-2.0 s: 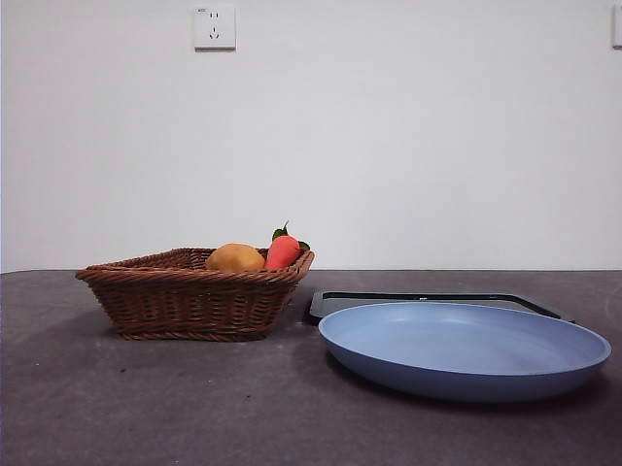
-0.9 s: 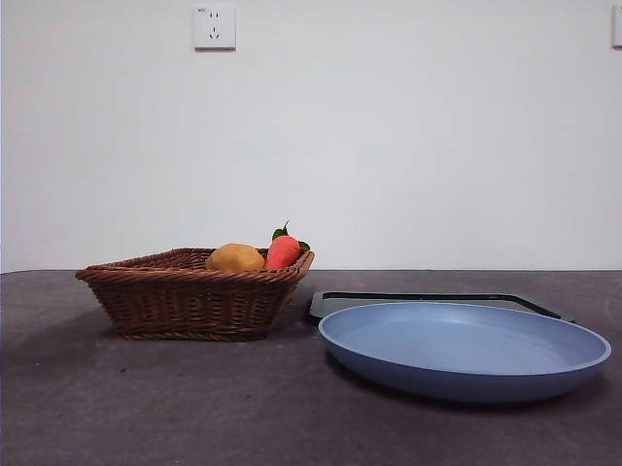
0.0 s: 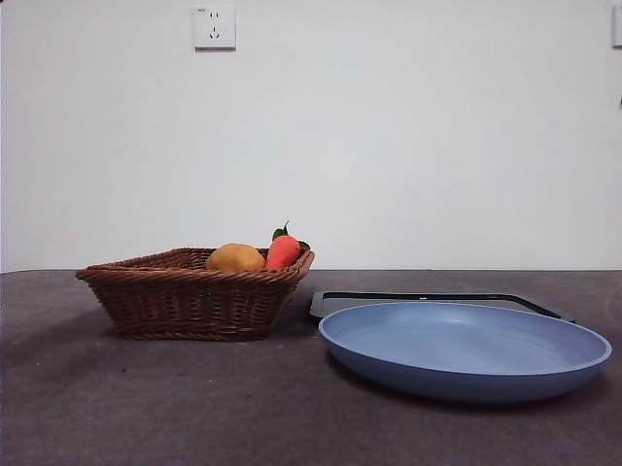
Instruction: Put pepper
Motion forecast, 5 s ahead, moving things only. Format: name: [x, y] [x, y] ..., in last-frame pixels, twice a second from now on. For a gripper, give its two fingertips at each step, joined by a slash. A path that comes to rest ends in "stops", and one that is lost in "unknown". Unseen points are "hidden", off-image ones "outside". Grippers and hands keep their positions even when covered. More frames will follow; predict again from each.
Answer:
blue plate: [465, 351] [465, 351] [464, 351] [458, 346] [481, 247] [500, 137] [503, 138] [503, 138] [503, 138] [486, 206] [441, 229]
green pepper: hidden hidden hidden hidden hidden hidden hidden hidden [197, 268] [228, 131] [430, 151]
left gripper: outside outside outside outside [99, 139]/[158, 117] [181, 210]/[236, 206] [181, 288]/[234, 286] [175, 305]/[237, 303] [183, 273]/[216, 274] [208, 133]/[252, 140] [401, 155]/[463, 160]
right gripper: outside [547, 289]/[608, 310] [549, 341]/[594, 346] [559, 335]/[575, 336] [582, 228]/[597, 231] [611, 118]/[620, 125] [617, 118]/[620, 126] [616, 118]/[620, 126] [616, 118]/[620, 126] [590, 187]/[602, 191] [543, 225]/[554, 227]

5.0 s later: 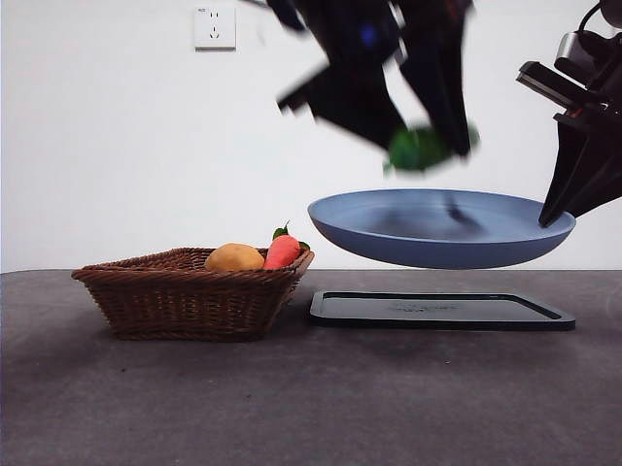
blue plate: [441, 229] [441, 235] [442, 236] [448, 228] [443, 260] [435, 291] stops
green pepper: [431, 147] [431, 223] [436, 226] [440, 217] [438, 252] [433, 286] stops
left gripper: [400, 150]/[464, 154] [399, 232]/[454, 241] [393, 238]/[456, 244] outside outside outside outside outside outside outside outside
right gripper: [543, 225]/[554, 227] [545, 229]/[556, 231] [546, 227]/[557, 233] [546, 220]/[553, 232] [529, 256]/[536, 266] [511, 289]/[529, 299] [531, 168]/[560, 182] outside outside outside outside

